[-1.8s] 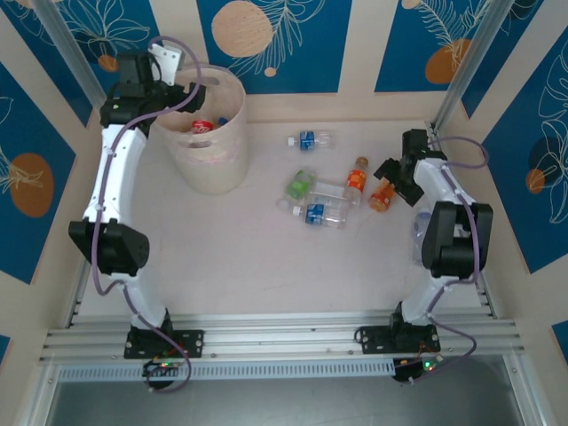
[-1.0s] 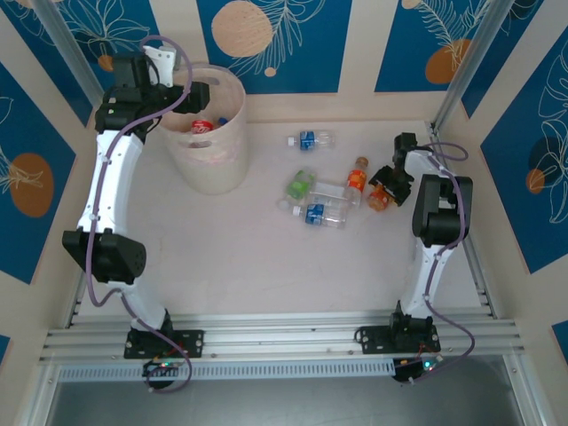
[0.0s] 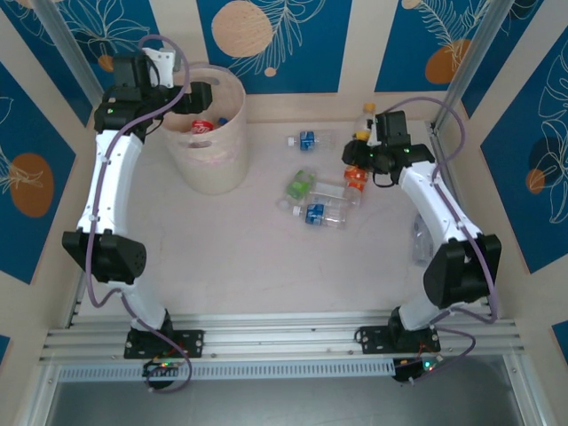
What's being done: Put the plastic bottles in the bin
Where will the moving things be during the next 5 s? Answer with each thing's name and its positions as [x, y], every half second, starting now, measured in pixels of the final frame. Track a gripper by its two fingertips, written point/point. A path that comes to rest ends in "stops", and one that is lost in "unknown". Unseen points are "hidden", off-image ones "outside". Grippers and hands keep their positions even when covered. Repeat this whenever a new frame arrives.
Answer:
bottle with yellow-orange label: [361, 141] [313, 129] [291, 131] [284, 132] [283, 132] [272, 123] [203, 91] [193, 83] [204, 99] [211, 109] [213, 109]
robot's left gripper: [175, 89]/[207, 91] [226, 81]/[255, 86] [262, 79]/[287, 85] [275, 84]/[291, 87] [282, 86]/[287, 87] [268, 76]/[275, 78] [181, 40]/[189, 40] [162, 37]/[170, 35] [180, 63]/[187, 60] [195, 87]/[200, 83] [196, 89]/[201, 84]
robot's right gripper: [348, 155]/[363, 159] [296, 141]/[309, 137] [277, 148]/[290, 141] [270, 148]/[282, 141] [268, 149]/[281, 141] [263, 147]/[288, 131] [291, 141]/[323, 130] [330, 153]/[364, 159] [340, 163]/[373, 172] [339, 169]/[371, 178] [349, 174]/[380, 186]

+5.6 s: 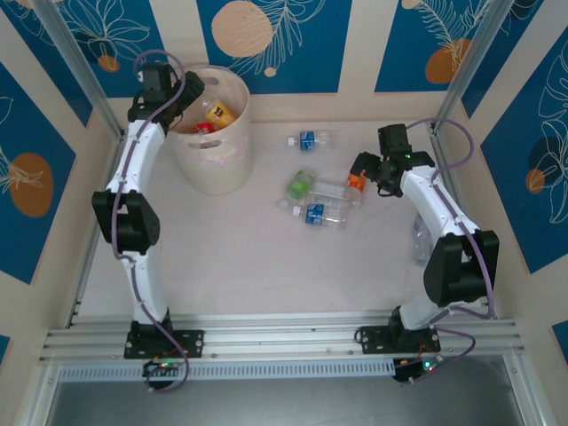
small bottle with orange label: [356, 182] [356, 182] [356, 182] [358, 182] [360, 183] [348, 138] [302, 145] [296, 146] [292, 140] [274, 125] [256, 110]
robot's left gripper: [177, 102]/[196, 84] [153, 80]/[175, 62] [161, 92]/[188, 75] [155, 98]/[183, 82] [156, 98]/[184, 82] [189, 89]/[215, 77] [272, 91]/[295, 90] [283, 106]/[300, 107] [291, 110]/[302, 111] [291, 109]/[298, 109] [254, 85]/[262, 84]
robot's right gripper: [361, 170]/[390, 184] [358, 163]/[385, 177] [349, 177]/[373, 189] [347, 185]/[368, 195] [352, 187]/[367, 193] [335, 153]/[352, 155] [291, 160]/[307, 155] [283, 162]/[299, 156] [283, 157]/[299, 151] [281, 156]/[302, 149] [284, 157]/[314, 148]

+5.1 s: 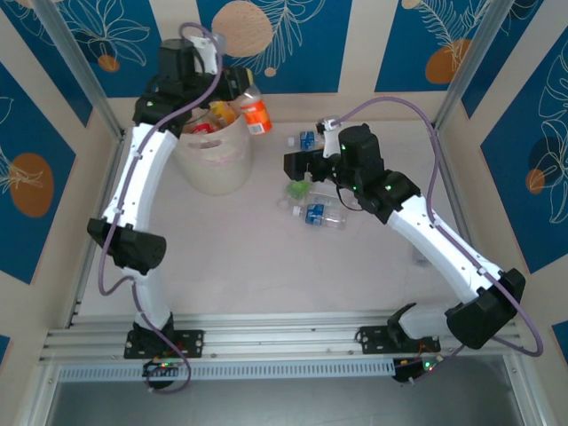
small bottle with orange label: [253, 107] [195, 82] [178, 90] [174, 106] [177, 114] stops
water bottle with blue label: [320, 215] [320, 215] [320, 215] [320, 215] [320, 215] [320, 215] [320, 215] [320, 215] [320, 217] [318, 220] [315, 233]
robot's left gripper: [240, 77]/[248, 76] [169, 49]/[178, 46] [155, 56]/[165, 54] [157, 73]/[167, 73] [165, 87]/[175, 86] [173, 98]/[184, 98] [166, 90]/[189, 90] [158, 72]/[188, 70] [178, 124]/[210, 121] [174, 162]/[207, 157] [183, 187]/[213, 181]
robot's right gripper: [287, 157]/[318, 150] [298, 168]/[331, 166] [301, 175]/[334, 173] [309, 178]/[343, 179] [317, 180]/[352, 182] [333, 184]/[365, 191] [326, 192]/[354, 197] [310, 194]/[337, 194] [301, 207]/[328, 205] [298, 216]/[325, 211] [305, 237]/[334, 233]

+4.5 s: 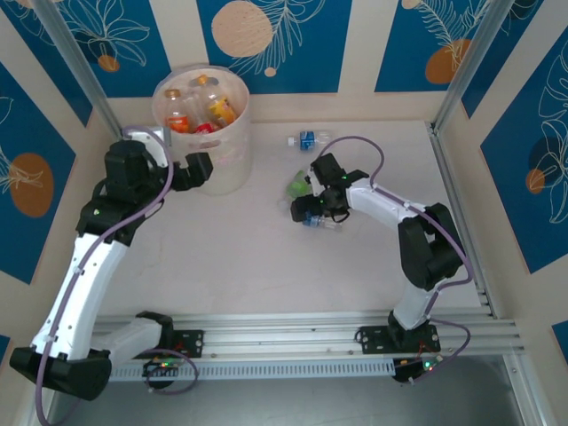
water bottle with blue label: [318, 220] [315, 233] [310, 229] [303, 216] [296, 201] [292, 198] [291, 197] [290, 190] [270, 151] [209, 97] [200, 105]
robot's left gripper: [175, 162]/[207, 158] [183, 187]/[213, 181] [196, 188]/[225, 182] [208, 188]/[236, 183] [245, 178]/[273, 178] [276, 170]/[294, 170] [285, 170]/[292, 170] [285, 169]/[291, 169] [263, 110]/[270, 112] [181, 60]/[190, 59] [172, 72]/[180, 70]
robot's right gripper: [298, 216]/[325, 211] [305, 237]/[335, 233] [304, 245]/[328, 241] [298, 234]/[315, 229] [289, 211]/[305, 205] [283, 212]/[298, 205] [282, 212]/[297, 205] [276, 213]/[301, 202] [282, 205]/[311, 192] [292, 201]/[322, 192] [310, 197]/[343, 196]

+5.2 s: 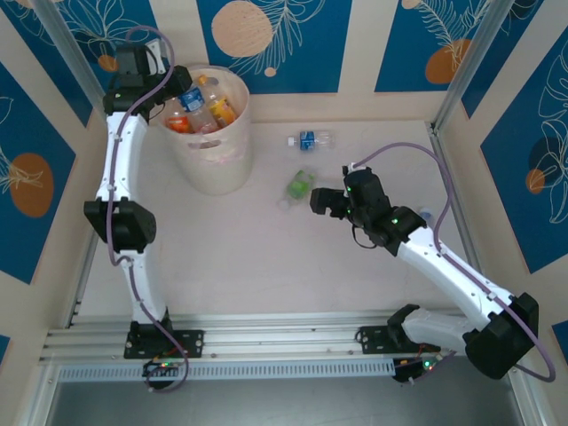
water bottle with blue label: [196, 107] [198, 119] [193, 126] [190, 130] [190, 130] [190, 130] [190, 130] [190, 130] [190, 130] [190, 130] hidden
clear square bottle with white label: [332, 197] [332, 197] [332, 197] [332, 197] [331, 200] [324, 206] [324, 208] [326, 209] [329, 191] [324, 162] [312, 154]
robot's left gripper: [180, 80]/[187, 77] [186, 95]/[195, 90] [173, 83]/[195, 72] [167, 81]/[193, 68] [187, 119]/[218, 115] [194, 135]/[225, 133] [192, 138]/[223, 135] [192, 140]/[223, 136] [197, 139]/[227, 136] [239, 140]/[259, 139] [282, 136]/[295, 140]
robot's right gripper: [318, 195]/[350, 197] [333, 186]/[362, 194] [325, 175]/[353, 180] [319, 172]/[345, 176] [315, 179]/[339, 183] [305, 202]/[332, 203] [308, 210]/[336, 208] [314, 213]/[331, 213] [321, 201]/[335, 201] [313, 165]/[321, 163] [302, 157]/[306, 155]

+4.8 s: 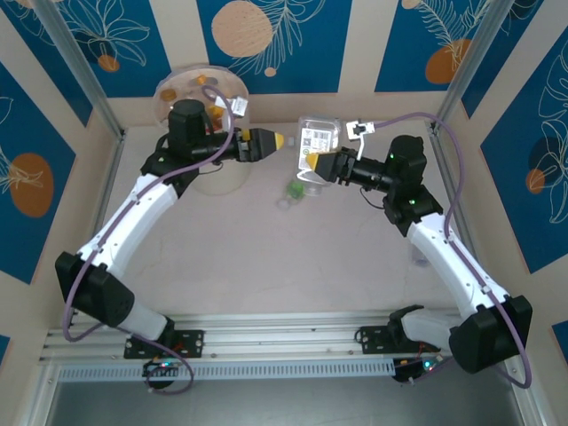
clear square bottle with white label: [316, 154] [306, 155] [301, 151] [299, 144] [279, 110] [216, 64] [208, 84] [214, 100] [218, 109] [221, 114] [221, 114]
robot's left gripper: [266, 139]/[282, 140] [289, 132]/[301, 137] [294, 136]/[304, 139] [300, 136]/[303, 136] [277, 107]/[284, 108] [200, 55]/[211, 56] [200, 72]/[210, 72] [211, 93]/[218, 90] [215, 109]/[225, 102] [203, 88]/[220, 76] [162, 80]/[192, 66]
robot's right gripper: [308, 157]/[314, 154] [298, 158]/[301, 156] [291, 154]/[294, 150] [290, 152]/[295, 148] [299, 155]/[314, 148] [315, 162]/[340, 161] [309, 167]/[336, 166] [310, 168]/[337, 167] [309, 168]/[337, 167] [309, 168]/[339, 169] [299, 178]/[329, 187]

